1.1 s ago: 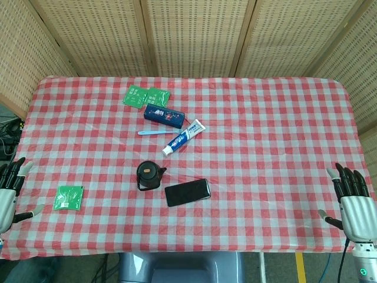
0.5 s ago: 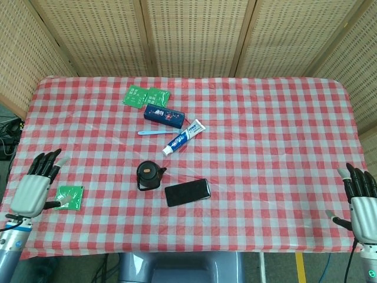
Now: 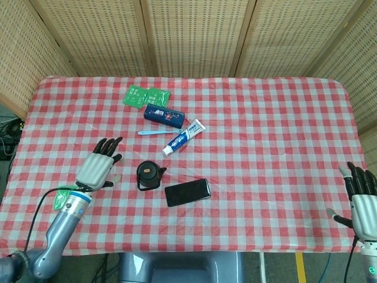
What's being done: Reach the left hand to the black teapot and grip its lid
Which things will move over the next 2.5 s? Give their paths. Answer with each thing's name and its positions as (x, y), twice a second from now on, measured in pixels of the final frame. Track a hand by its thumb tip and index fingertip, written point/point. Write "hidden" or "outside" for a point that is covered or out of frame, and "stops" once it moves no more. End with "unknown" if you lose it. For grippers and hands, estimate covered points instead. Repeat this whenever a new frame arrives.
black teapot lid: (148, 170) (148, 170) (148, 170) (148, 170) (145, 165) (128, 153)
left robot hand: (120, 176)/(124, 162) (139, 176)/(142, 165) (144, 174)/(146, 167) (145, 173)/(147, 167) (142, 167)/(144, 162) (125, 156)/(126, 150)

